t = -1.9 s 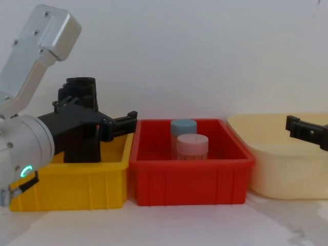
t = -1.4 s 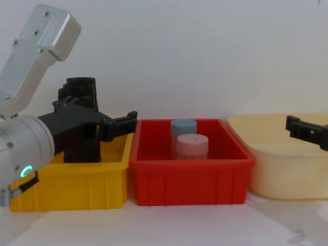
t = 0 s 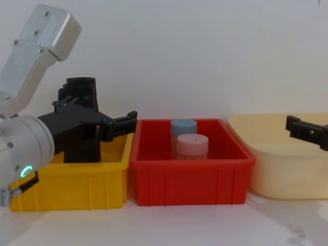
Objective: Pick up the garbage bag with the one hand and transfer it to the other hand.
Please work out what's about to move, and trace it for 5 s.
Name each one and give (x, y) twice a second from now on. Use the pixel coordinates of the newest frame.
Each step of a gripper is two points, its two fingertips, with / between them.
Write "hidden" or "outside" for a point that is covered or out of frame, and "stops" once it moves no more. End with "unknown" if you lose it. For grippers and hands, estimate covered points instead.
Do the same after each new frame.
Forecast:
robot's right gripper: (289, 121)/outside (289, 121)/outside (289, 121)/outside (289, 126)/outside (255, 126)/(296, 110) (216, 134)/(254, 114) (199, 140)/(235, 118) (188, 149)/(221, 125) (185, 150)/(216, 126) (184, 155)/(214, 131) (178, 158)/(208, 135)

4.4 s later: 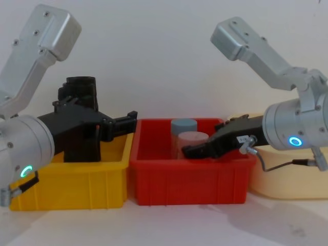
pink-lidded toothpick jar: (193, 157) (191, 157) (190, 158) (189, 157) (196, 137) (218, 79) (274, 64) (301, 107) (306, 123) (311, 139) (314, 149)
robot's right gripper: (185, 153)/(215, 130) (180, 158)/(209, 134) (175, 159)/(203, 137) (177, 157)/(198, 140) (179, 147)/(200, 131) (203, 74)/(228, 61) (265, 54)/(292, 42) (288, 96)/(315, 84) (283, 120)/(317, 103) (282, 127)/(318, 108) (285, 123)/(323, 107)

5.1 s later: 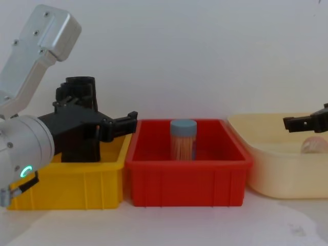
black garbage bag roll: (77, 135) (77, 135) (77, 135) (77, 135) (77, 135) (77, 135) (77, 135) (77, 135) (78, 135) (81, 129) (83, 114)
robot's left gripper: (94, 97)/(137, 113) (99, 105)/(141, 119) (82, 112)/(127, 122) (41, 104)/(91, 114) (20, 105)/(68, 112) (27, 112)/(69, 117) (47, 115)/(84, 122) (69, 123)/(102, 130) (80, 127)/(105, 133) (86, 129)/(102, 133) (89, 111)/(103, 114)

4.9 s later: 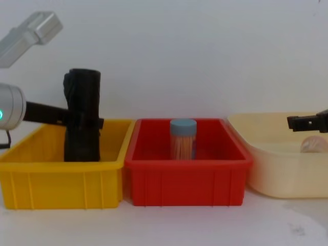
black garbage bag roll: (83, 120) (83, 89) (99, 63) (132, 60) (163, 61) (182, 58) (189, 58) (191, 58) stops
robot's left gripper: (89, 117)/(103, 120) (89, 86)/(103, 89) (103, 62)/(118, 63) (138, 59)/(152, 59) (168, 58)/(182, 59) (186, 55)/(201, 55) (194, 55)/(208, 56) (196, 56)/(211, 56) stops
robot's right gripper: (290, 122)/outside (290, 122)/outside (290, 122)/outside (290, 122)/outside (290, 122)/outside (290, 122)/outside (282, 111)/(321, 97) (265, 69)/(303, 57) (240, 52)/(277, 40) (220, 49)/(255, 37) (210, 29)/(244, 18)

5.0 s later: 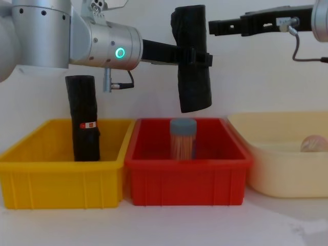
black garbage bag roll: (192, 58) (192, 58) (192, 58) (192, 58) (192, 58) (194, 58) (200, 59) (205, 59) (233, 56) (278, 64) (293, 106)
robot's left gripper: (197, 56)/(211, 56) (197, 56)/(211, 56) (197, 56)/(211, 56) (197, 56)/(211, 56) (197, 56)/(211, 56) (197, 56)/(211, 56) (195, 56)/(214, 56) (188, 55)/(221, 56) stops
robot's right gripper: (210, 29)/(244, 18) (192, 21)/(225, 10) (185, 26)/(217, 17) (177, 32)/(208, 24) (163, 32)/(194, 24) (162, 30)/(183, 25) (165, 29)/(181, 25) (176, 27)/(192, 23) (211, 21)/(228, 15) (258, 24)/(276, 16) (273, 49)/(297, 39)

